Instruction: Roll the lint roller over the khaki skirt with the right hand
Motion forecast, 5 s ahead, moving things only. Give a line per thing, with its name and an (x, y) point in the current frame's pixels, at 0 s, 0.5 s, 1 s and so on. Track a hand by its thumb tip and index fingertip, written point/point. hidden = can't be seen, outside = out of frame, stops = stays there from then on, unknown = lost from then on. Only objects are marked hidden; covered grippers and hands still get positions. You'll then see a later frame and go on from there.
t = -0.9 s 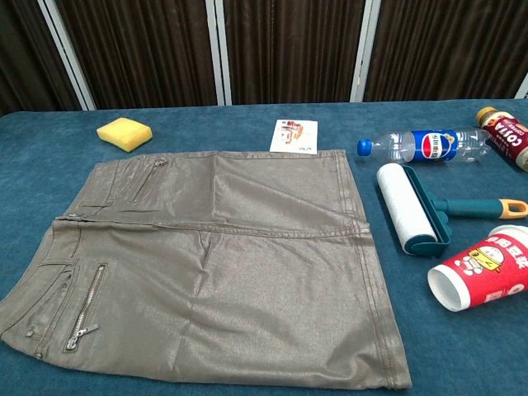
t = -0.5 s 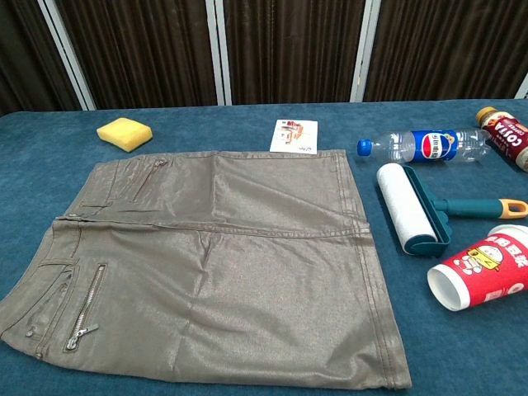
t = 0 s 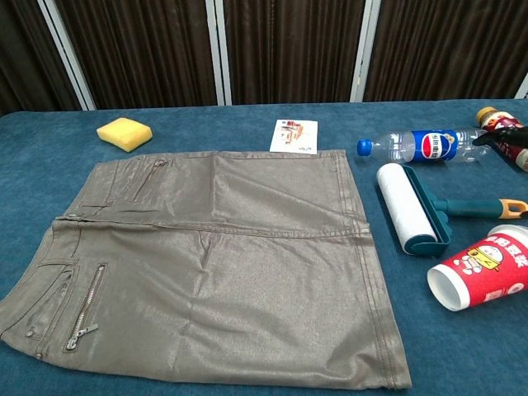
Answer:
teal lint roller: (434, 210) (434, 210) (433, 209) (429, 205) (420, 190) (381, 174) (274, 242) (240, 266) (317, 216) (317, 220) (258, 272)
right robot hand: (521, 215)/(474, 143) (496, 219)/(451, 164) (476, 219)/(435, 178) (466, 211)/(437, 184) (458, 190)/(442, 172) (422, 168)/(404, 150) (319, 215)/(296, 200) (282, 227)/(257, 216) (353, 182)/(330, 174) (351, 182)/(327, 175) (289, 227)/(263, 220)

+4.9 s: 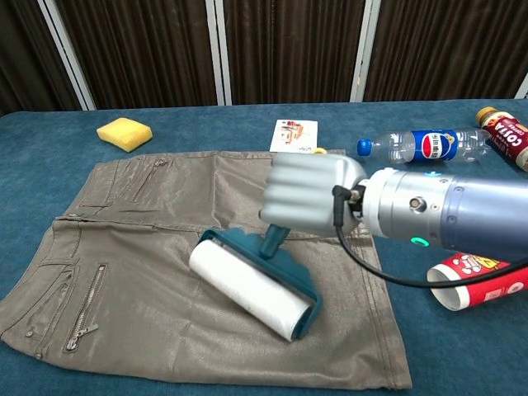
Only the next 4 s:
teal lint roller: (262, 270) (244, 280) (337, 211) (319, 233) (238, 311) (284, 262) (394, 204) (434, 199) (440, 204)
right robot hand: (292, 224)/(266, 218) (275, 235)/(249, 229) (371, 175)/(347, 168) (353, 194)/(328, 187) (268, 264)/(241, 257) (314, 222)/(290, 215) (431, 176)/(408, 166) (495, 190)/(437, 155) (514, 128)/(461, 114)

